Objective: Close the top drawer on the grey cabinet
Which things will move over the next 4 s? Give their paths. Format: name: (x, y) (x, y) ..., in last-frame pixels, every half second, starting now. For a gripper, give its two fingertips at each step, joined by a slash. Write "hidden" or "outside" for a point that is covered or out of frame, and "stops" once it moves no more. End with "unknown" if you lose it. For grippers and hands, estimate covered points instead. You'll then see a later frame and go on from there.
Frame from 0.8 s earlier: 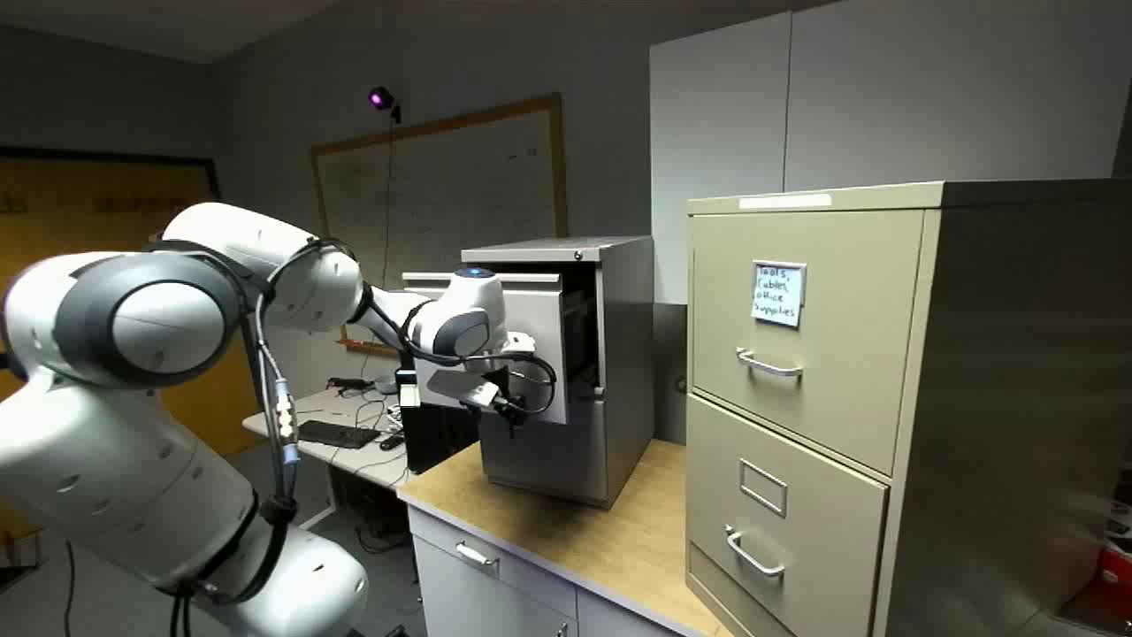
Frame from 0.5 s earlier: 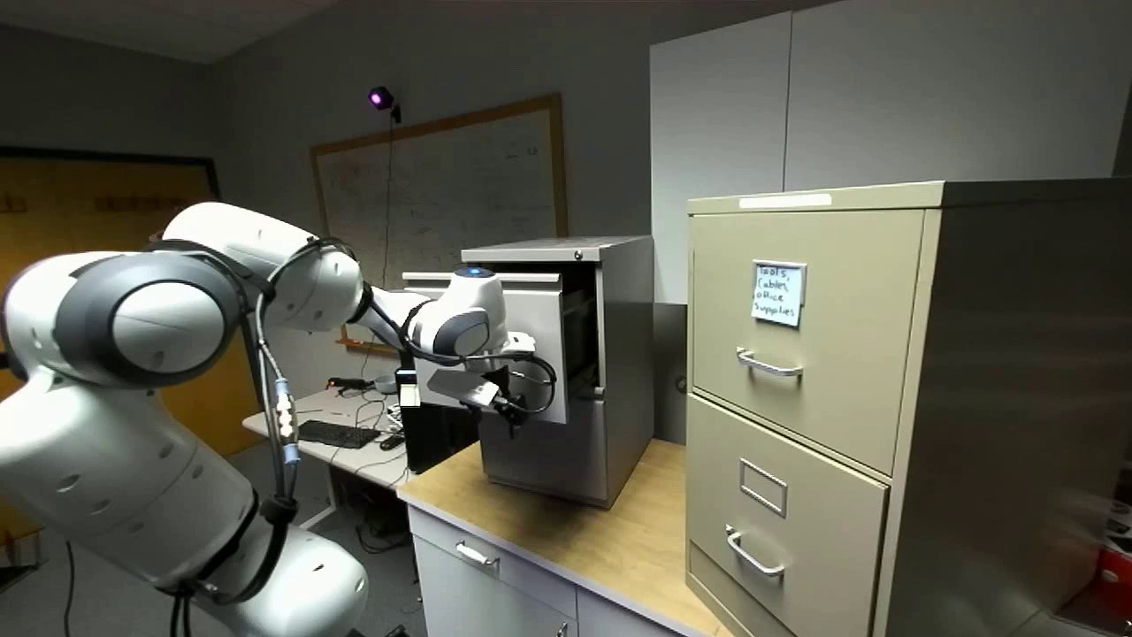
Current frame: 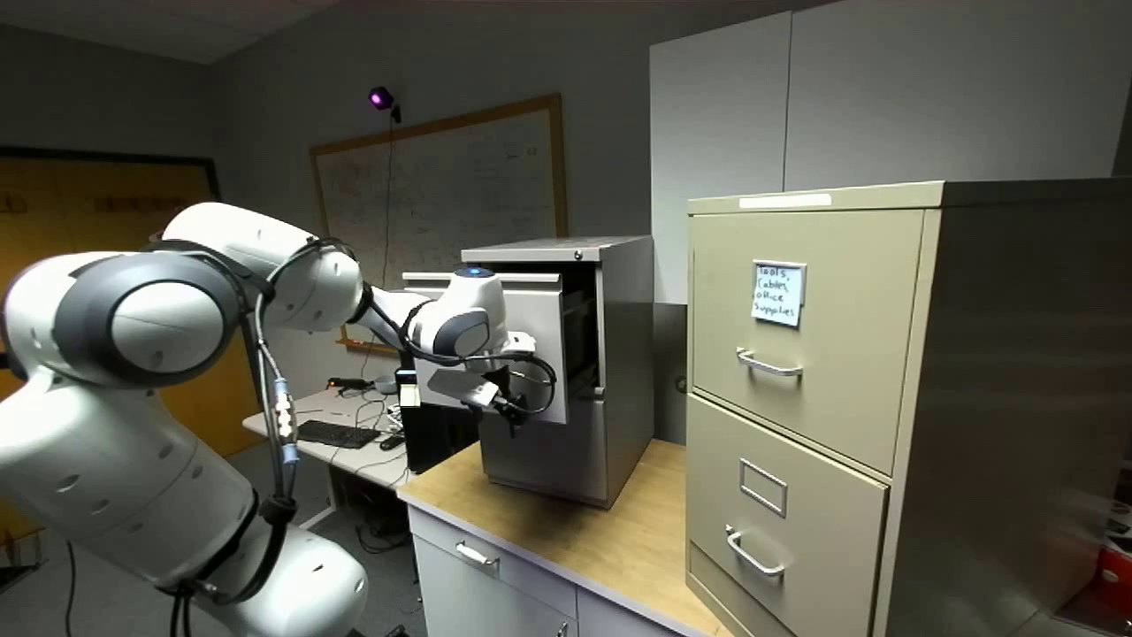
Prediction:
grey cabinet drawer: (499, 343) (499, 343) (499, 343) (499, 343) (501, 342) (510, 338) (524, 332) (534, 327) (540, 326)
gripper: (515, 433)/(481, 421) (525, 403)/(493, 390) (530, 364)/(509, 355) (536, 313)/(534, 312) (525, 286)/(524, 285) (529, 284)/(528, 282) (528, 279)/(527, 278) stops

